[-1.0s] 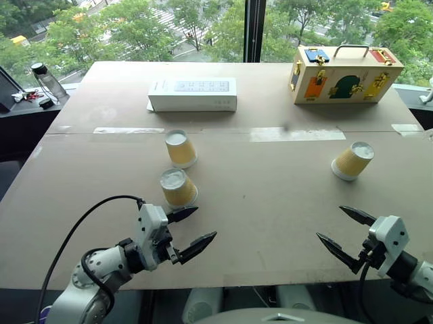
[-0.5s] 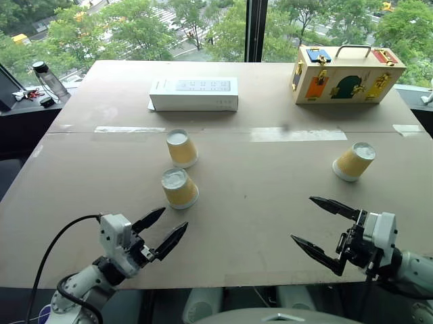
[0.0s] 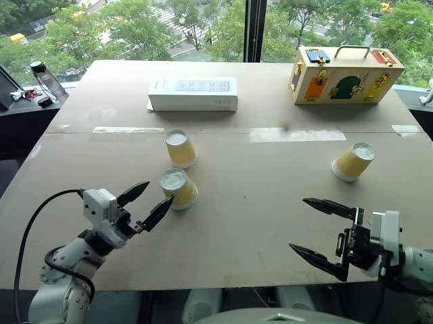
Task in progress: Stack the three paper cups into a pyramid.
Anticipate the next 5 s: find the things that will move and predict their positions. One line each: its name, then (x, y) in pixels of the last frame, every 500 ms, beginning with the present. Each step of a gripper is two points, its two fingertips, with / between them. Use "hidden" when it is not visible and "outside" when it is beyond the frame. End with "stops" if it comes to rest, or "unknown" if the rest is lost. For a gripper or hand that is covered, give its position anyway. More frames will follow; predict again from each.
yellow paper cup: (179, 188) (183, 184) (233, 166) (244, 169) (264, 166) (269, 169) (276, 171) (275, 171) stops
yellow paper cup: (181, 149) (181, 149) (181, 149) (181, 149) (181, 149) (181, 149) (187, 148) (188, 148) (198, 151) (236, 162) (242, 170)
left gripper: (150, 181)/(174, 195) (172, 171)/(187, 182) (225, 153)/(238, 167) (240, 155)/(251, 169) (244, 153)/(257, 167) (209, 157)/(225, 171) (171, 152)/(191, 163) (176, 132)/(196, 143) (192, 133)/(209, 143) (233, 142)/(248, 158) (241, 150)/(255, 168)
right gripper: (302, 199)/(288, 243) (307, 199)/(291, 240) (314, 196)/(292, 232) (324, 197)/(298, 228) (323, 195)/(297, 227) (322, 191)/(296, 223) (312, 186)/(288, 223) (311, 192)/(288, 228) (314, 195)/(290, 229) (317, 197)/(291, 229) (320, 198)/(293, 230)

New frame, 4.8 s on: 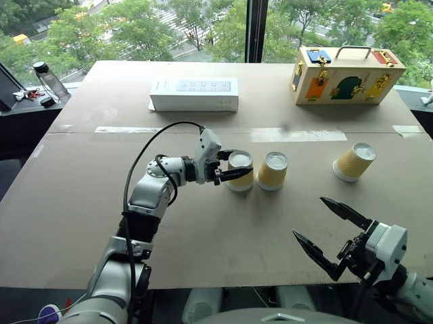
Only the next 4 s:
yellow paper cup: (353, 162) (354, 163) (353, 162) (353, 160) (331, 149) (296, 133) (269, 135) (264, 142) (262, 148)
left gripper: (240, 151)/(254, 168) (242, 149)/(257, 169) (223, 146)/(236, 165) (227, 161)/(237, 190) (216, 168)/(225, 199) (193, 170)/(204, 196) (172, 174)/(183, 198) (168, 175)/(178, 199) (173, 175)/(183, 196)
right gripper: (319, 197)/(292, 229) (321, 199)/(293, 231) (369, 167)/(330, 180) (371, 157)/(345, 161) (350, 139)/(328, 145) (313, 117)/(290, 131) (282, 114)/(261, 136) (278, 120)/(258, 147) (287, 124)/(268, 156)

